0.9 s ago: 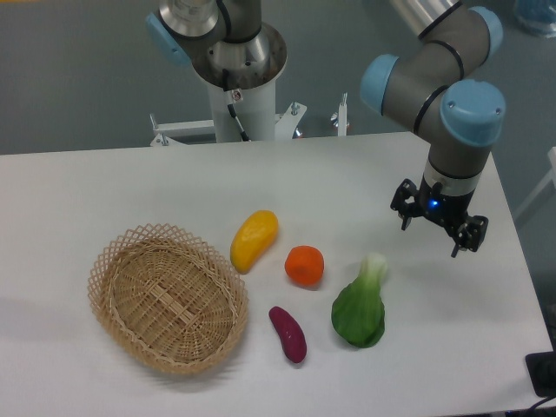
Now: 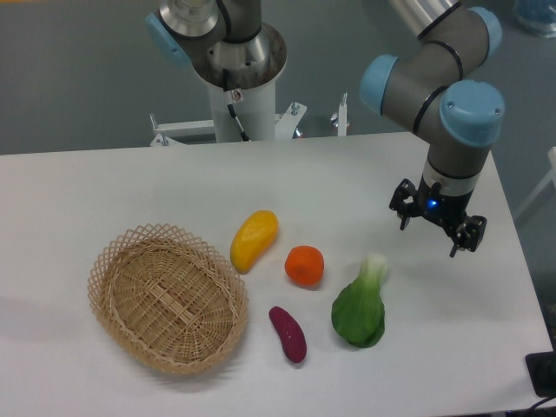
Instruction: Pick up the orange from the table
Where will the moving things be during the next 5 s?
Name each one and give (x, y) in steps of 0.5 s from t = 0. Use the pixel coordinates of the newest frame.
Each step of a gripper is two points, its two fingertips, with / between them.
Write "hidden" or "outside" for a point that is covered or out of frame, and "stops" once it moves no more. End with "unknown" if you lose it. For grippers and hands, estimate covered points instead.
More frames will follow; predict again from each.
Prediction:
gripper: (452, 254)/(405, 228) (451, 254)/(405, 229) (451, 254)/(405, 229) (433, 256)/(388, 231) (401, 263)/(360, 235) (358, 260)/(329, 227) (325, 272)/(302, 236) (318, 279)/(297, 242) (311, 277)/(292, 240) (309, 283)/(293, 252) (309, 280)/(297, 262)

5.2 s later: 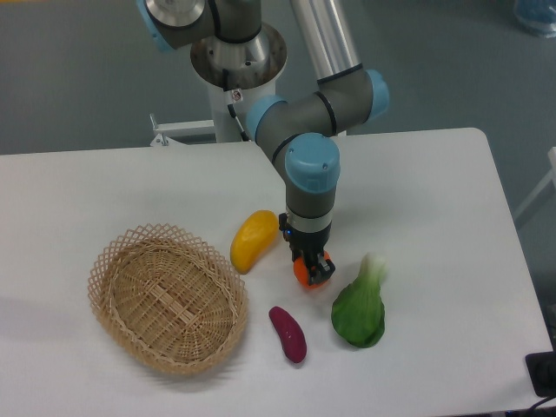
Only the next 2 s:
orange: (313, 268) (334, 276) (365, 275) (384, 277) (391, 278)
gripper: (310, 280)/(298, 263) (336, 288)/(319, 270) (371, 285)/(350, 269) (390, 290)/(366, 275) (400, 290)/(375, 275)

